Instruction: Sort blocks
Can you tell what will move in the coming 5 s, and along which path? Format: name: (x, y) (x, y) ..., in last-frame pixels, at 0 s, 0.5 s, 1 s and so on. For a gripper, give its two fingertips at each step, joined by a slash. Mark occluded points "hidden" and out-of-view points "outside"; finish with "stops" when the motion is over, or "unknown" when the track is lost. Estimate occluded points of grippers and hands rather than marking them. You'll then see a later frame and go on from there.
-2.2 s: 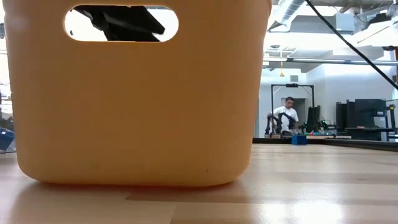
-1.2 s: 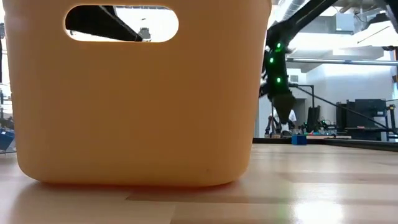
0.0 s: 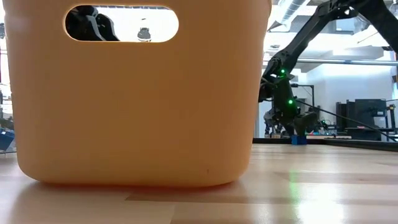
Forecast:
left gripper: (149, 136)/(140, 136) (149, 136)/(141, 136) (153, 128)/(147, 129) (181, 92)/(175, 94) (208, 56)/(204, 58) outside outside outside outside outside outside

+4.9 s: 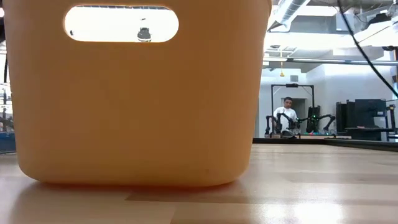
left gripper: outside (114, 39)/(113, 40) (98, 46)/(96, 47) (94, 57)/(92, 59) (95, 60)/(93, 61) stops
right gripper: outside (277, 4)/(274, 14) (284, 23)/(282, 29) (292, 45)/(290, 49) (293, 53)/(291, 57) (292, 67)/(290, 70) (292, 76)/(291, 79) (296, 92)/(295, 95) (301, 85)/(300, 88) (303, 68)/(302, 71) (303, 68)/(302, 71)

